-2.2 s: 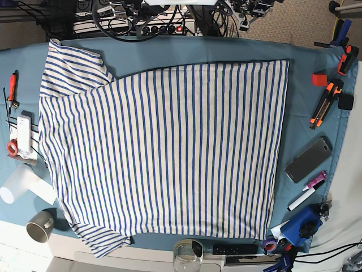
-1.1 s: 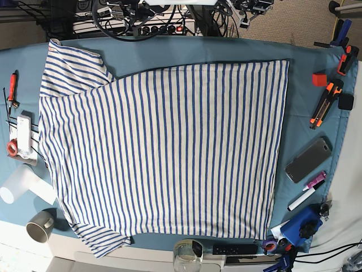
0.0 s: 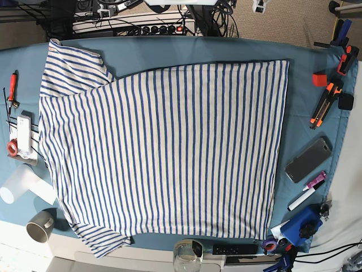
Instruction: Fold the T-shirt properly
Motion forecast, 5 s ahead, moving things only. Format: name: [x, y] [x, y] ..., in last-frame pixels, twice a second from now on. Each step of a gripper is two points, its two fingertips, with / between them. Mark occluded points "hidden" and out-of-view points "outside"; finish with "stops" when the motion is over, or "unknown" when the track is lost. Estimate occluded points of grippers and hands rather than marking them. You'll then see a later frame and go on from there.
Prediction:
robot's left gripper: outside [265, 4]/[264, 4] [285, 12]/[284, 12] [310, 43]/[310, 43] [325, 78]/[324, 78] [329, 84]/[317, 84] [319, 85]/[307, 83] stops
robot's right gripper: outside outside [116, 6]/[116, 6] [115, 36]/[114, 36] [109, 45]/[108, 45] [103, 69]/[103, 69] [88, 75]/[82, 76] [89, 75]/[70, 75] [90, 76]/[72, 74] [82, 79]/[66, 78] [47, 67]/[35, 63]

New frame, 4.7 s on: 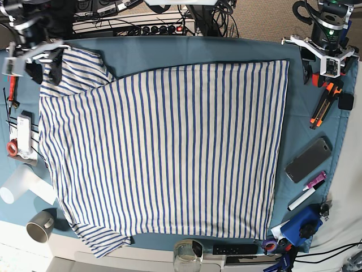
robot's left gripper: [319, 87]/[307, 85] [319, 87]/[307, 84] [318, 86]/[306, 84] [312, 90]/[302, 89] [297, 84]/[283, 82] [280, 83]/[268, 80] [280, 83]/[268, 80] [280, 83]/[268, 81] [273, 81]/[272, 81] [271, 76]/[270, 76] [291, 79]/[290, 79]
robot's right gripper: [64, 77]/[48, 77] [40, 74]/[28, 70] [44, 74]/[31, 71] [45, 71]/[33, 66] [46, 68]/[35, 63] [44, 68]/[33, 63] [48, 70]/[40, 64] [60, 71]/[52, 67] [60, 69]/[59, 69] [59, 67]/[59, 67] [40, 78]/[39, 78]

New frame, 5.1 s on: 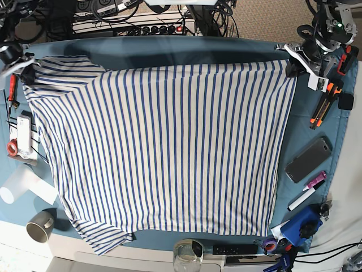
blue and white striped T-shirt: [159, 147] [158, 141] [162, 129] [161, 131] [162, 137] [161, 138] [161, 143] [162, 148] [163, 150] [164, 149] [165, 151]
robot's left gripper: [291, 78]/[290, 78] [288, 69]/[287, 69] [312, 69]/[311, 69] [312, 77]/[311, 77] [315, 81]/[314, 81] [304, 87]/[303, 87] [297, 104]/[296, 104] [304, 116]/[302, 116] [304, 130]/[303, 129] [292, 138]/[291, 137] [292, 138]/[290, 138]
robot's right gripper: [35, 77]/[34, 77] [31, 69]/[31, 69] [22, 65]/[22, 64] [17, 66]/[16, 66] [31, 78]/[30, 78] [25, 85]/[24, 85] [21, 90]/[20, 89] [20, 92]/[20, 92] [31, 92]/[30, 92] [27, 99]/[27, 99] [44, 122]/[43, 122]

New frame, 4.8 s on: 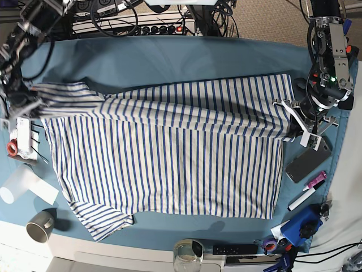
blue and white striped T-shirt: [165, 151] [166, 153] [168, 154] [168, 155] [168, 156] stops
robot's left gripper: [291, 138]/[290, 138] [291, 142]/[290, 141] [289, 150]/[287, 150] [289, 152]/[288, 152] [284, 151]/[283, 151] [282, 154]/[281, 154] [277, 156]/[274, 155] [274, 151]/[262, 148] [274, 151]/[262, 148] [275, 150]/[263, 146] [280, 150]/[268, 146]
robot's right gripper: [38, 109]/[37, 109] [42, 130]/[41, 130] [45, 139]/[45, 139] [45, 139]/[45, 138] [43, 138]/[42, 137] [42, 140]/[42, 139] [42, 141]/[41, 141] [39, 147]/[39, 147] [43, 151]/[36, 149] stops

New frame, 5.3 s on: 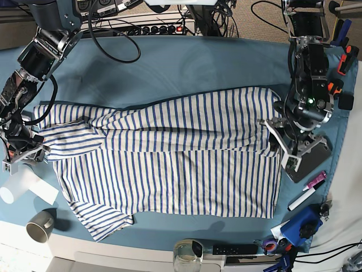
robot's left gripper: [285, 155]/[272, 151] [281, 137]/[268, 134] [280, 129]/[268, 126] [280, 129]/[268, 125] [280, 128]/[268, 125] [280, 128]/[268, 125] [278, 129]/[266, 126] [276, 125]/[265, 123] [282, 128]/[271, 126] [256, 122]/[254, 122] [261, 118]/[259, 118]
robot's right gripper: [45, 154]/[37, 151] [45, 151]/[37, 148] [28, 137]/[20, 134] [43, 120]/[34, 117] [43, 114]/[34, 110] [45, 108]/[36, 104] [50, 110]/[41, 106] [51, 112]/[43, 108] [51, 112]/[43, 107] [54, 112]/[52, 111] [54, 111]/[52, 110]

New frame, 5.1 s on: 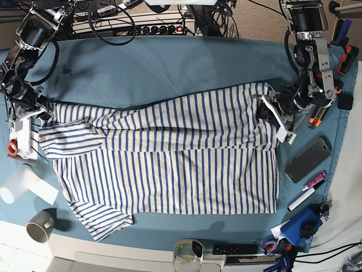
blue and white striped T-shirt: [166, 157] [166, 157] [166, 156] [166, 156] [167, 155] [161, 140] [157, 125] [158, 119] [156, 118] [152, 117] [152, 116]
robot's left gripper: [260, 118]/[259, 117] [257, 116]/[256, 115] [257, 114]/[255, 113] [256, 114]/[254, 113] [262, 111]/[260, 111] [272, 103]/[270, 102] [279, 83]/[278, 83] [281, 82]/[279, 81] [285, 84]/[276, 79] [306, 107]/[297, 103] [309, 112]/[299, 109]
robot's right gripper: [54, 111]/[52, 110] [54, 109]/[53, 109] [54, 109]/[53, 108] [54, 109]/[53, 108] [60, 105]/[58, 104] [38, 84]/[36, 83] [31, 73]/[30, 73] [31, 66]/[30, 65] [32, 68]/[30, 67] [19, 77]/[18, 76] [28, 80]/[23, 79]

